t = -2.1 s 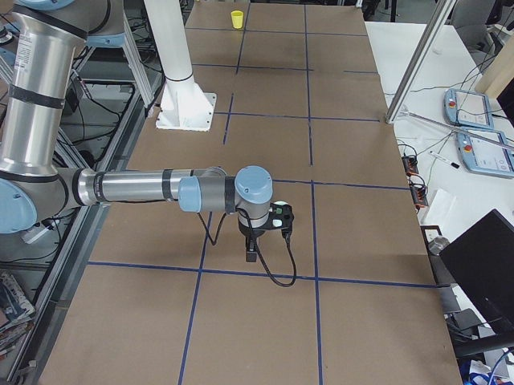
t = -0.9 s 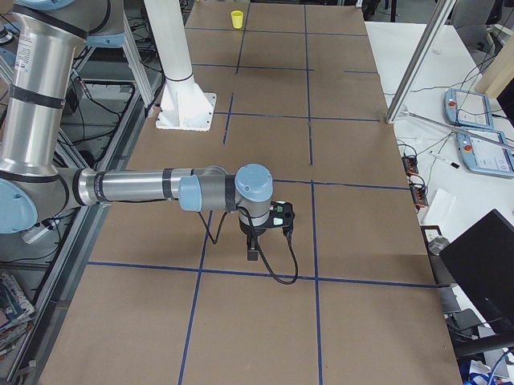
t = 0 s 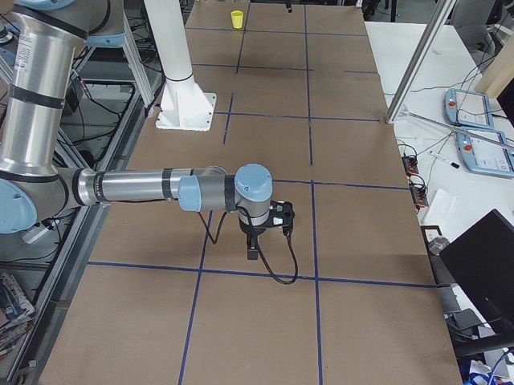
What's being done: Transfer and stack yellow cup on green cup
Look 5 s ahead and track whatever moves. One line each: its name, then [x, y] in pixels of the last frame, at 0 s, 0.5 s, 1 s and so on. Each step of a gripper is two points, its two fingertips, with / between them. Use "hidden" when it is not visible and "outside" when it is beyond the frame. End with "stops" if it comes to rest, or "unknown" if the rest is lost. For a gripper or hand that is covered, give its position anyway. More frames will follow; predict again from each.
robot's left gripper: [287, 10]/[288, 19] [278, 19]/[285, 27] [270, 18]/[280, 23] [258, 20]/[270, 23] [240, 27]/[253, 29] [230, 28]/[243, 29] [229, 24]/[241, 26] [229, 23]/[242, 26] [230, 24]/[242, 27] [232, 25]/[242, 27] [232, 19]/[241, 21]

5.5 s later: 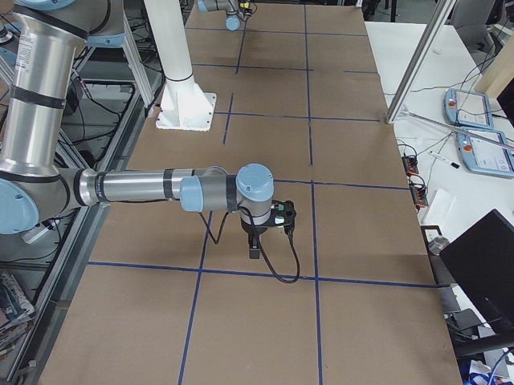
yellow cup: [243, 5] hidden hidden hidden hidden hidden hidden hidden [310, 58] [299, 72] [299, 72]
robot's left gripper: [238, 12]/[247, 14] [259, 1]/[268, 4] outside outside outside outside [341, 3]/[336, 10] [325, 43]/[317, 49] [316, 66]/[307, 71] [308, 75]/[299, 80] [305, 78]/[296, 83]
robot's right gripper: [255, 227]/[255, 254] [255, 227]/[255, 254] [255, 227]/[255, 254] [255, 227]/[254, 254] [254, 230]/[253, 257] [254, 231]/[253, 257] [263, 216]/[264, 243] [290, 180]/[292, 205] [303, 136]/[303, 158] [308, 88]/[305, 108] [319, 55]/[315, 71]

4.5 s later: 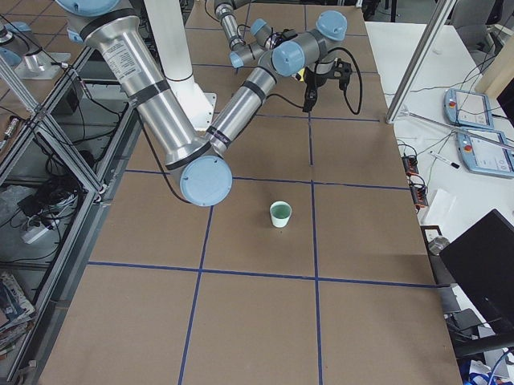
yellow cup: [299, 72] [299, 72] [299, 71] [299, 71] [298, 71] [298, 71] [298, 71] [299, 68] [302, 62] [307, 61] [315, 68]
robot's right gripper: [308, 91]/[305, 111] [318, 57]/[314, 73] [310, 54]/[307, 67] [304, 64]/[303, 76] [300, 70]/[299, 81] [298, 74]/[297, 81] [297, 75]/[297, 77] [296, 72]/[296, 73] [299, 67]/[299, 67] [309, 53]/[309, 54] [324, 52]/[324, 53]

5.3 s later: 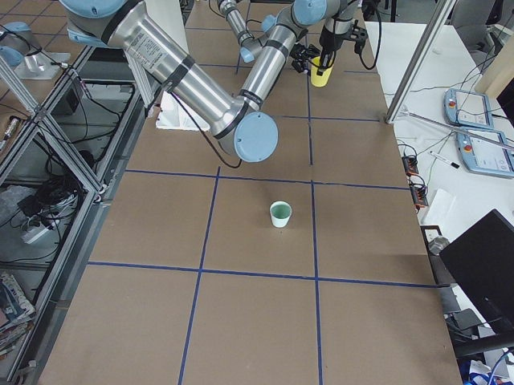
yellow cup: [320, 72] [302, 113] [282, 153] [281, 176] [282, 199] [280, 201] [279, 209] [279, 212] hidden hidden hidden
robot's left gripper: [321, 65]/[311, 76] [328, 59]/[319, 71] [320, 60]/[314, 70] [310, 59]/[307, 67] [308, 59]/[306, 67] [307, 60]/[305, 68] [307, 60]/[305, 68] [304, 58]/[301, 66] [309, 30]/[302, 39] [294, 6]/[290, 13] outside/[278, 5]
robot's right gripper: [319, 74]/[319, 75] [304, 114]/[304, 115] [285, 160]/[285, 161] [280, 193]/[281, 194] [287, 208]/[287, 209] [284, 208]/[284, 209] [280, 203]/[284, 213] [279, 206]/[286, 229] [273, 226]/[275, 253] [268, 234]/[270, 260] [268, 234]/[270, 260]

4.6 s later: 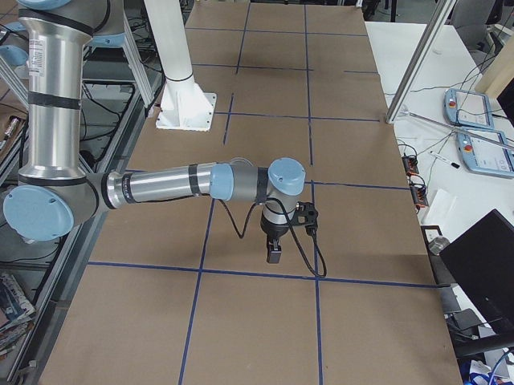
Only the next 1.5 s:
robot's left gripper: [290, 3]/[285, 10] outside/[278, 3] stops

